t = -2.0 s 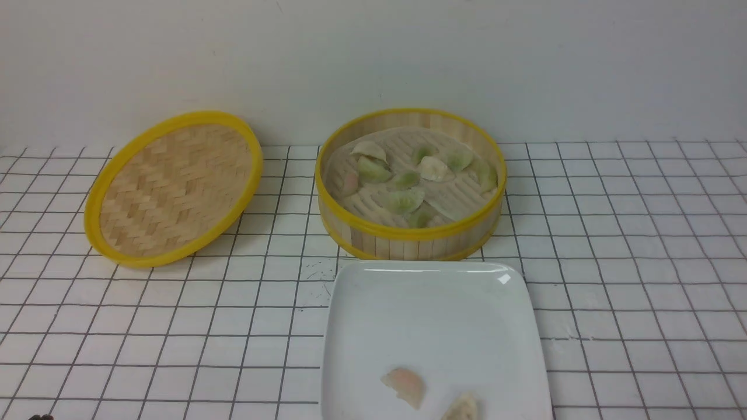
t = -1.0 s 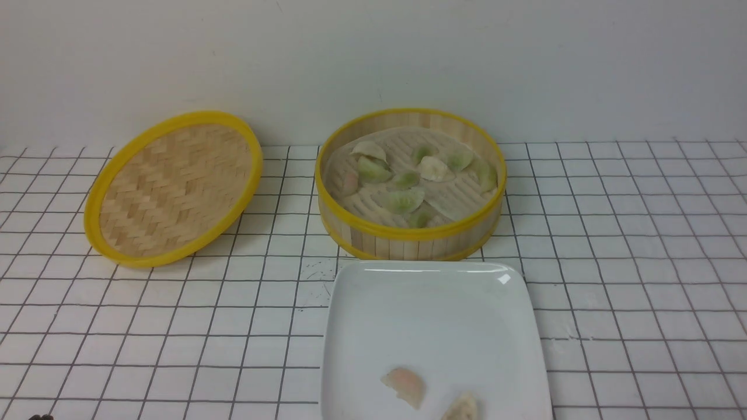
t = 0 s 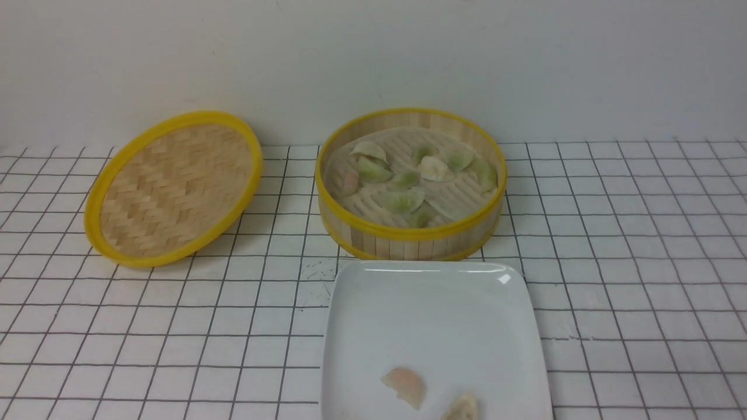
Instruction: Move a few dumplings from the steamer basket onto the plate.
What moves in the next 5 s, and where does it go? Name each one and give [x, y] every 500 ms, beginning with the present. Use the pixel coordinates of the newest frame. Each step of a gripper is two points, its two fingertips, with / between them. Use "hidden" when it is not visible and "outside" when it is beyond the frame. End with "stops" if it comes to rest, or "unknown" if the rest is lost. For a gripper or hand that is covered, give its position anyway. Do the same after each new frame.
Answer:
green dumpling: [403, 201] [403, 201] [403, 201] hidden hidden hidden hidden hidden [376, 328] stops
robot's left gripper: outside [223, 216]/[223, 216] [348, 164]/[348, 164] [384, 172]/[394, 183] [390, 193]/[407, 212] [384, 174]/[395, 186] [368, 82]/[387, 92] [385, 304]/[401, 317] [388, 254]/[410, 267] [179, 254]/[179, 254] [109, 277]/[109, 277]
robot's right gripper: outside outside outside outside outside outside outside outside [679, 192]/[679, 192] [464, 154]/[472, 151] [395, 216]/[426, 207]

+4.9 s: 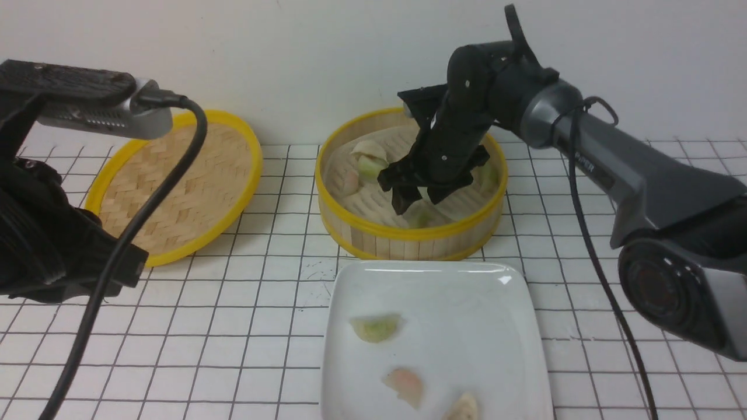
green dumpling: [424, 218] [426, 218] [427, 218] hidden hidden [426, 367] stops
robot's left gripper: [117, 279]/[117, 279] [90, 273]/[90, 273] [90, 273]/[90, 273] [91, 273]/[91, 273] [106, 254]/[106, 254] [127, 233]/[127, 233] [153, 225]/[153, 225] [80, 176]/[80, 176] outside outside [41, 419]/[41, 419]
robot's right gripper: [399, 205]/[429, 197] [403, 224]/[434, 213] [415, 208]/[440, 198] [468, 249]/[500, 240] [452, 329]/[494, 320] [541, 203]/[582, 198] outside outside stops

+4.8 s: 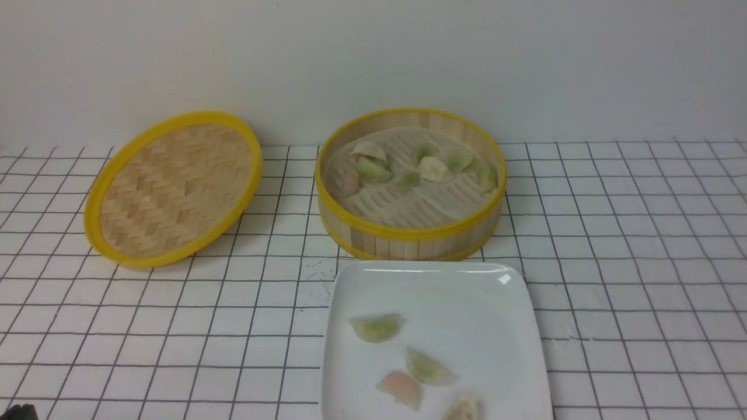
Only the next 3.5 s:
robot's left gripper: [31, 416]/[31, 416] outside stops

